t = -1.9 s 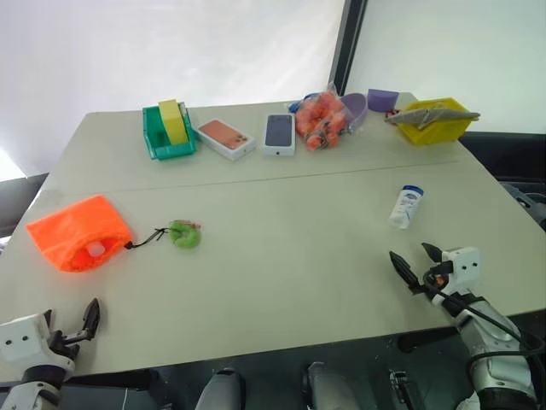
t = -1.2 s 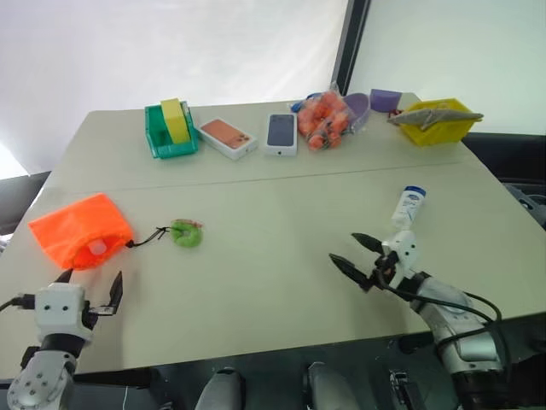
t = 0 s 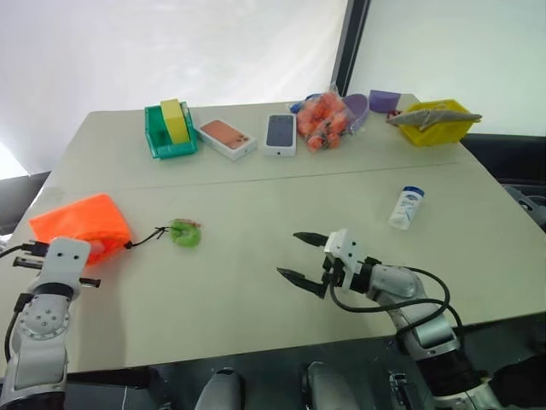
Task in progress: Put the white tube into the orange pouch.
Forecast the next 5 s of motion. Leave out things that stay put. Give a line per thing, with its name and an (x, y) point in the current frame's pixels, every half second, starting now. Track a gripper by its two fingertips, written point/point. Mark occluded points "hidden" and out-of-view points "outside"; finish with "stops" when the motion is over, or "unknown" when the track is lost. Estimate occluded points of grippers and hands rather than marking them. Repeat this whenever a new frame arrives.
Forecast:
white tube with blue cap: (406, 207) (406, 207) (406, 207) (400, 203) (393, 201) (390, 200) (355, 190) (287, 216) (238, 252) (224, 234) (216, 217)
orange drawstring pouch: (82, 230) (90, 224) (105, 219) (104, 218) (107, 218) (114, 216) (171, 203) (199, 217) stops
green ring charm: (185, 234) (185, 234) (185, 234) (185, 234) (185, 234) (185, 234) (205, 234) (229, 243) (230, 241) (223, 241) (224, 238)
left gripper: (60, 249)/(80, 252) (92, 239)/(99, 240) (118, 232)/(124, 233) (119, 230)/(125, 231) (130, 224)/(135, 226) (141, 217)/(146, 220) (181, 189)/(185, 192) (173, 211)/(177, 215) (173, 213)/(177, 217) (183, 217)/(185, 220) (208, 226)/(210, 229)
right gripper: (276, 268)/(293, 234) (378, 185)/(417, 175) (385, 210)/(416, 209) (389, 210)/(409, 211) (383, 207)/(403, 207) (381, 206)/(401, 205) (351, 200)/(369, 195) (293, 230)/(306, 216) (247, 264)/(257, 247) (229, 243)/(241, 231) (219, 228)/(232, 217)

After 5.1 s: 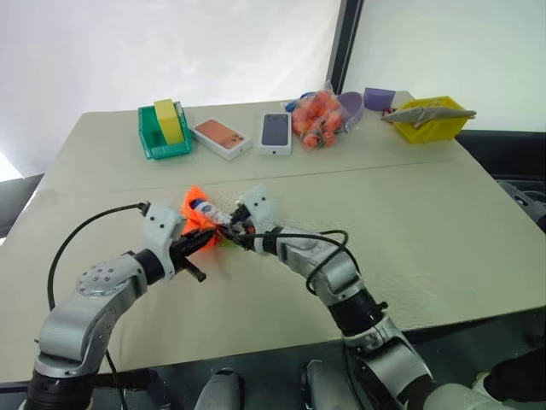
white tube with blue cap: (214, 214) (247, 231) (219, 251) (211, 229) (195, 222) (186, 225) (185, 227) (177, 237) stops
orange drawstring pouch: (200, 219) (187, 220) (184, 217) (182, 219) (186, 222) (179, 224) (180, 225) (177, 229) (179, 229) stops
left gripper: (213, 228)/(216, 231) (189, 212)/(191, 215) (186, 212)/(188, 216) (189, 224)/(191, 226) (202, 235)/(204, 238) (189, 246)/(191, 249) (172, 237)/(174, 240) (154, 244)/(156, 248) (163, 239)/(165, 243) (171, 234)/(173, 237) (174, 238)/(175, 241)
right gripper: (217, 226)/(229, 215) (253, 242)/(263, 227) (227, 262)/(237, 245) (212, 237)/(225, 225) (197, 228)/(207, 217) (184, 238)/(200, 220) (218, 255)/(234, 231) (213, 243)/(226, 223) (214, 257)/(227, 231) (215, 271)/(228, 238) (224, 257)/(232, 237)

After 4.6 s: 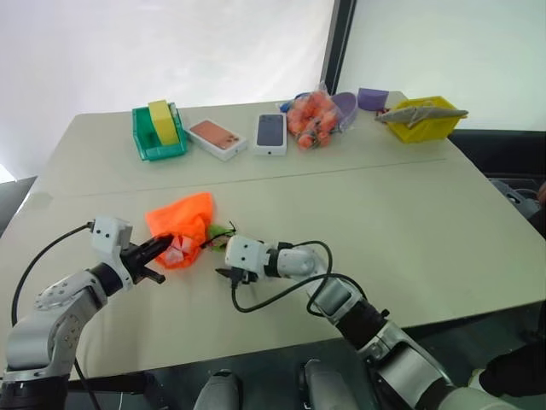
orange drawstring pouch: (181, 229) (183, 229) (187, 228) (195, 226) (198, 228) (207, 227) stops
green ring charm: (221, 237) (229, 235) (241, 237) (261, 253) (264, 242) (283, 217) (280, 215) (277, 213) stops
left gripper: (171, 234)/(173, 237) (174, 239)/(176, 242) (178, 241)/(183, 245) (189, 229)/(206, 242) (216, 214)/(223, 233) (228, 211)/(232, 231) (239, 214)/(244, 233) (251, 216)/(256, 235) (253, 219)/(259, 237) (255, 221)/(260, 236) (256, 220)/(261, 230)
right gripper: (215, 270)/(226, 238) (227, 254)/(234, 236) (242, 245)/(246, 238) (265, 259)/(270, 251) (268, 248)/(272, 239) (285, 223)/(290, 216) (283, 222)/(287, 215) stops

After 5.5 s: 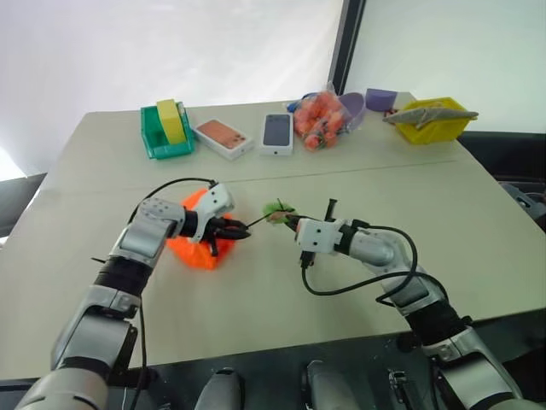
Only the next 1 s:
green ring charm: (280, 213) (295, 213) (291, 225)
left gripper: (248, 228)/(251, 234) (233, 239)/(235, 246) (203, 215)/(217, 229)
right gripper: (283, 222)/(287, 215) (298, 222)/(302, 215) (291, 241)/(296, 222)

